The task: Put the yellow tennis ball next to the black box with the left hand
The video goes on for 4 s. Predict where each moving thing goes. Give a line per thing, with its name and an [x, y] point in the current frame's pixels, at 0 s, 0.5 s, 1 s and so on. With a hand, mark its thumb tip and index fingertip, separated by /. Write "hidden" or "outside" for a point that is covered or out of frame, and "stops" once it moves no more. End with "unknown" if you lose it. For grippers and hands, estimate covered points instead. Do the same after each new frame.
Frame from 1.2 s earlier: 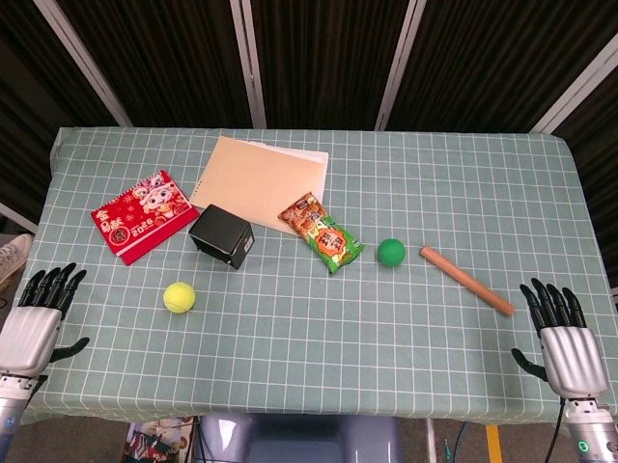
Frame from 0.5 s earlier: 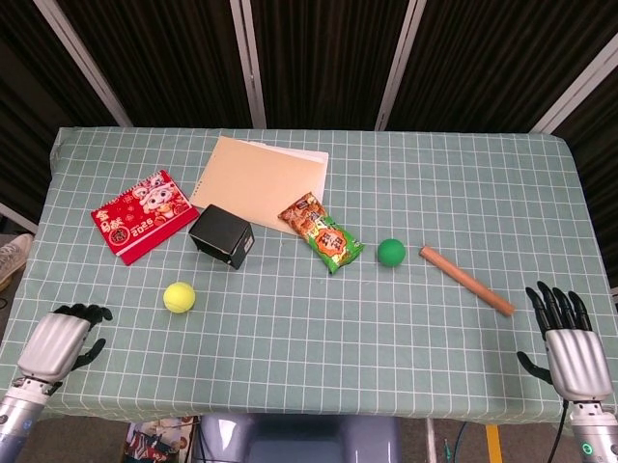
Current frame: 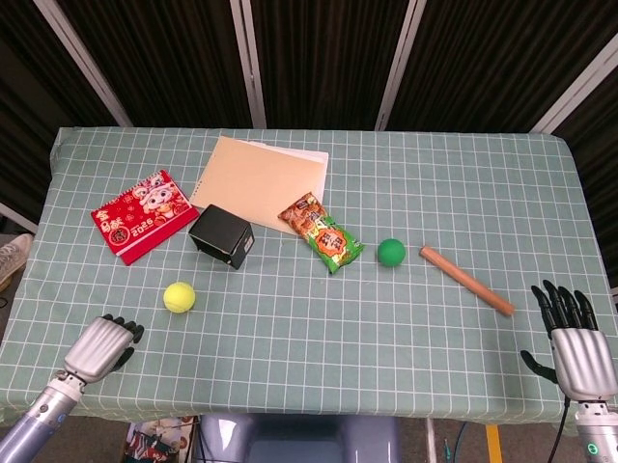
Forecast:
yellow tennis ball: [179, 297] [179, 296] [186, 289] [200, 274] [214, 261] hidden hidden [220, 242] [220, 242]
left robot hand: [132, 349]/[137, 340] [154, 335]/[162, 325] [167, 326]/[178, 311] [183, 314]/[194, 297] [195, 305]/[208, 286] [201, 298]/[221, 270] [202, 294]/[228, 259] [187, 307]/[216, 264] [170, 323]/[198, 273]
right robot hand: [522, 352]/[533, 287] [530, 349]/[545, 283] [534, 346]/[551, 281] [536, 345]/[554, 279] [538, 343]/[555, 277] [537, 342]/[554, 277] [536, 342]/[553, 277] [534, 344]/[551, 279] [532, 345]/[548, 280]

